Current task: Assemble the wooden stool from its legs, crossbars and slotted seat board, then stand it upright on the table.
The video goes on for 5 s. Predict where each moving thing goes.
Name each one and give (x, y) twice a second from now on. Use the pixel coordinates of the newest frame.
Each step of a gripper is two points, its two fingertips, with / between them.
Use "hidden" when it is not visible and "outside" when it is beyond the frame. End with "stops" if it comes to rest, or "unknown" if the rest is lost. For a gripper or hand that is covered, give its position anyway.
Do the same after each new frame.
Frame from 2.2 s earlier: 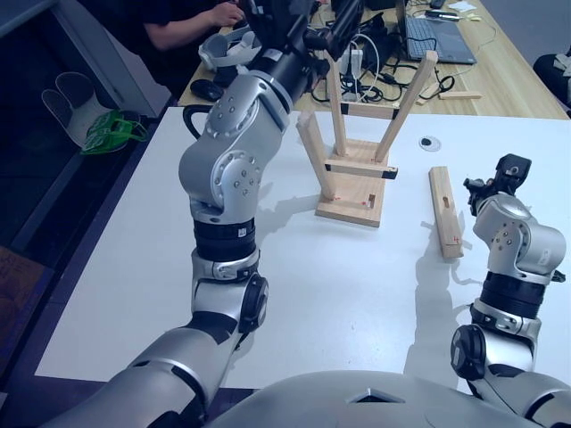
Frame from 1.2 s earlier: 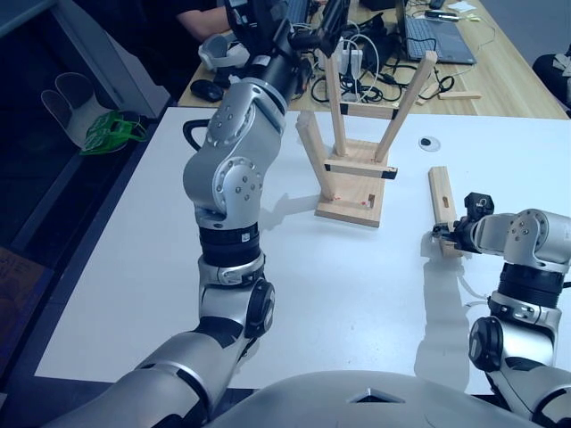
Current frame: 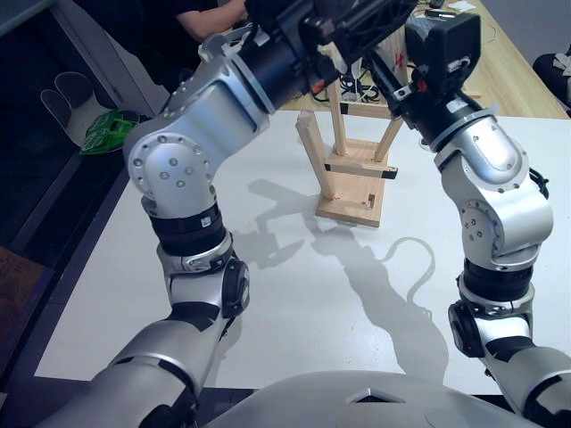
slotted wooden stool leg: (384, 13) (385, 6) (345, 19) (353, 22) (345, 30) (331, 40) (334, 56) (344, 65) (378, 45) (412, 25) (440, 58)
left gripper: (366, 0)/(428, 0) (358, 0)/(411, 0) (346, 0)/(406, 0) (358, 0)/(401, 0) (343, 0)/(375, 0) (319, 0)/(344, 0) (313, 67)/(337, 84) (296, 113)/(321, 140) (234, 69)/(272, 86) (173, 26)/(224, 32) (184, 25)/(236, 33)
right gripper: (368, 46)/(410, 25) (371, 23)/(418, 4) (336, 52)/(381, 21) (335, 53)/(380, 25) (337, 81)/(374, 52) (337, 118)/(365, 86) (333, 86)/(375, 53) (339, 57)/(391, 25) (389, 35)/(426, 15) (439, 13)/(461, 6) (468, 42)/(482, 40)

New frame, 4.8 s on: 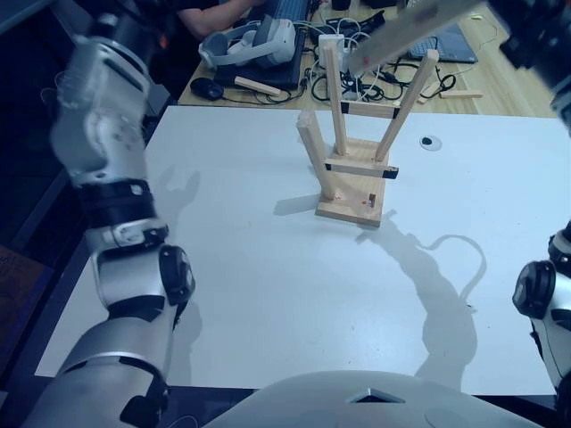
slotted wooden stool leg: (433, 12) (451, 125) (447, 149) (442, 158) (447, 157) (450, 160) (452, 164) (455, 162) (454, 157) (449, 151) (434, 146)
wooden stool assembly: (357, 152) (357, 152) (357, 152) (362, 152) (362, 152) (362, 151) (361, 150) (360, 149) (361, 148) (359, 145) (346, 146)
left gripper: (137, 0)/(194, 0) (255, 63)/(297, 82) (254, 49)/(289, 68) (283, 96)/(314, 115) (320, 114)/(343, 138) (326, 111)/(349, 135) (325, 107)/(350, 128) (324, 105)/(351, 125) stops
right gripper: (468, 0)/(482, 0) (467, 105)/(482, 100) (462, 124)/(478, 120) (457, 135)/(473, 130) (458, 135)/(475, 130) (461, 142)/(478, 136) (464, 151)/(482, 145) (468, 148)/(486, 142) (466, 143)/(484, 136) (460, 139)/(478, 130) (444, 134)/(462, 124)

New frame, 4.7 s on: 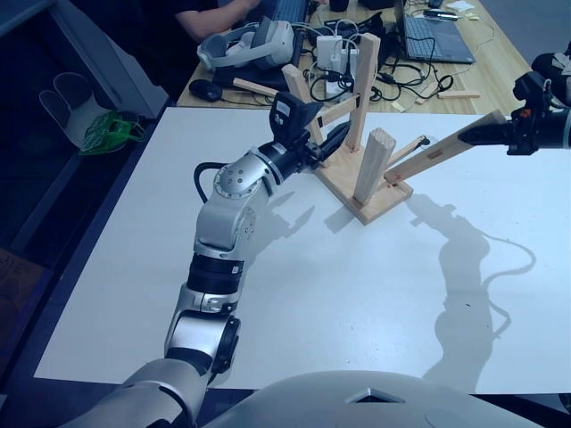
slotted wooden stool leg: (447, 148) (426, 145) (409, 136) (408, 108) (408, 80) (408, 56) (406, 47) (410, 54) (401, 79) (398, 91) (398, 103)
wooden stool assembly: (358, 144) (338, 147) (322, 149) (319, 147) (316, 145) (313, 143) (312, 147) (312, 149) (314, 151) (312, 157) (311, 160)
left gripper: (323, 103)/(351, 121) (320, 104)/(348, 122) (321, 100)/(349, 117) (331, 74)/(365, 91) (342, 48)/(381, 65) (343, 26)/(385, 41) (302, 25)/(338, 30) (280, 25)/(316, 27) (281, 28)/(317, 30) (279, 29)/(314, 33) (276, 30)/(309, 33)
right gripper: (458, 136)/(476, 127) (435, 133)/(453, 122) (417, 122)/(436, 110) (421, 78)/(440, 71) (425, 35)/(443, 31) (427, 0)/(447, 0) (422, 0)/(449, 0) (419, 13)/(451, 11) (405, 39)/(437, 37) (396, 52)/(428, 49) (396, 65)/(427, 61)

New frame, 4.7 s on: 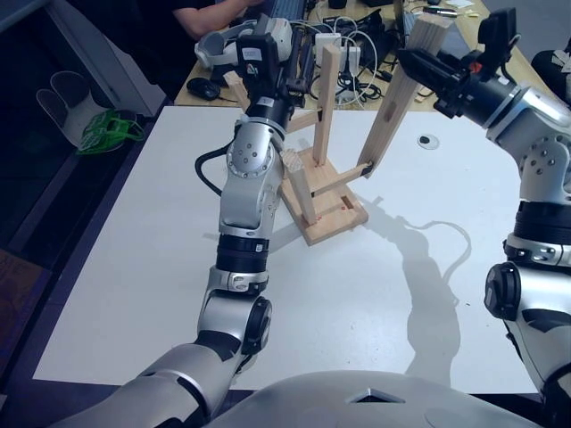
slotted wooden stool leg: (401, 91) (396, 111) (391, 132) (386, 148) (385, 151) (385, 156) (383, 162) (381, 168) (380, 174) (379, 168) (380, 165)
wooden stool assembly: (310, 160) (311, 160) (311, 160) (311, 160) (312, 163) (312, 168) (309, 174) (306, 181) (303, 187) stops
left gripper: (277, 29)/(310, 33) (276, 30)/(309, 34) (276, 31)/(309, 34) (276, 32)/(309, 35) (274, 31)/(307, 34) (272, 31)/(306, 34) (272, 31)/(306, 34) (272, 31)/(306, 34) (271, 31)/(305, 34) (260, 23)/(299, 26) (224, 15)/(265, 17)
right gripper: (396, 53)/(429, 48) (395, 73)/(425, 70) (394, 93)/(421, 91) (390, 110)/(415, 109) (385, 116)/(411, 114) (383, 123)/(411, 122) (379, 138)/(407, 132) (374, 157)/(402, 143) (369, 177)/(397, 155) (383, 108)/(426, 77) (377, 101)/(418, 74)

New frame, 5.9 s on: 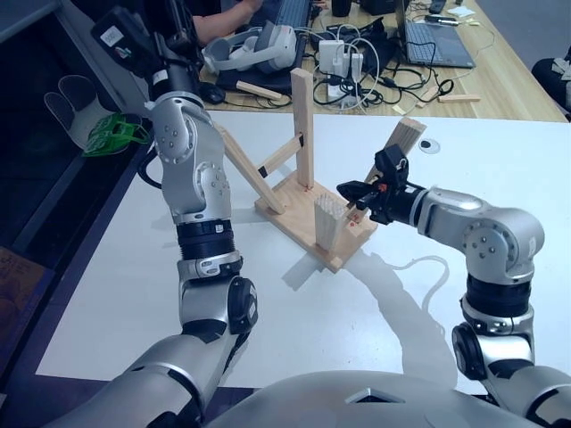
slotted wooden stool leg: (385, 169) (382, 169) (380, 164) (371, 149) (359, 129) (377, 138) (393, 147) (408, 158) (411, 160) (411, 160) (417, 160)
wooden stool assembly: (303, 183) (302, 182) (300, 178) (301, 169) (302, 160) (309, 161) (316, 162) (325, 165) (327, 166) (327, 166) (335, 166)
left gripper: (134, 0)/(176, 0) outside outside outside (98, 0)/(145, 0) (111, 0)/(156, 0) (123, 0)/(168, 0) (127, 0)/(172, 0) (119, 0)/(163, 0) (123, 0)/(164, 0) (204, 83)/(246, 88)
right gripper: (336, 187)/(350, 182) (284, 120)/(292, 115) (257, 154)/(263, 149) (280, 142)/(286, 137) (300, 78)/(306, 71) (308, 99)/(315, 94) (319, 70)/(326, 66) (331, 123)/(338, 119) (256, 115)/(263, 110) (258, 118)/(265, 112) (463, 24)/(473, 23)

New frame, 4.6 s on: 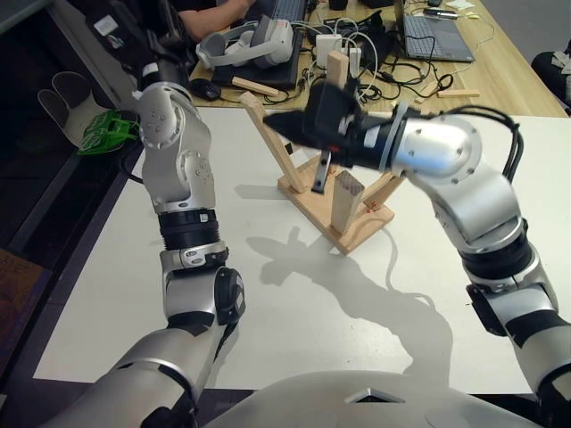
slotted wooden stool leg: (411, 160) (418, 160) (452, 154) (466, 153) (463, 154) (458, 146) (453, 132) (451, 128) (450, 127) (448, 125) (445, 128)
wooden stool assembly: (327, 166) (336, 166) (383, 182) (401, 189) (400, 190) (398, 184) (397, 172) (397, 168) (395, 168) (392, 167) (386, 168)
left gripper: (124, 0)/(165, 0) (224, 103)/(266, 110) (287, 115)/(326, 120) (299, 48)/(347, 52) (342, 68)/(383, 90) (368, 105)/(401, 133) (351, 40)/(396, 55) (357, 51)/(399, 63) (307, 48)/(346, 57) (229, 0)/(273, 0) (233, 0)/(274, 0)
right gripper: (263, 120)/(270, 115) (513, 0)/(524, 0) outside (413, 60)/(422, 56) (422, 83)/(431, 80) (430, 85)/(439, 83) (441, 31)/(450, 30) outside outside (345, 124)/(352, 119) (339, 104)/(345, 100)

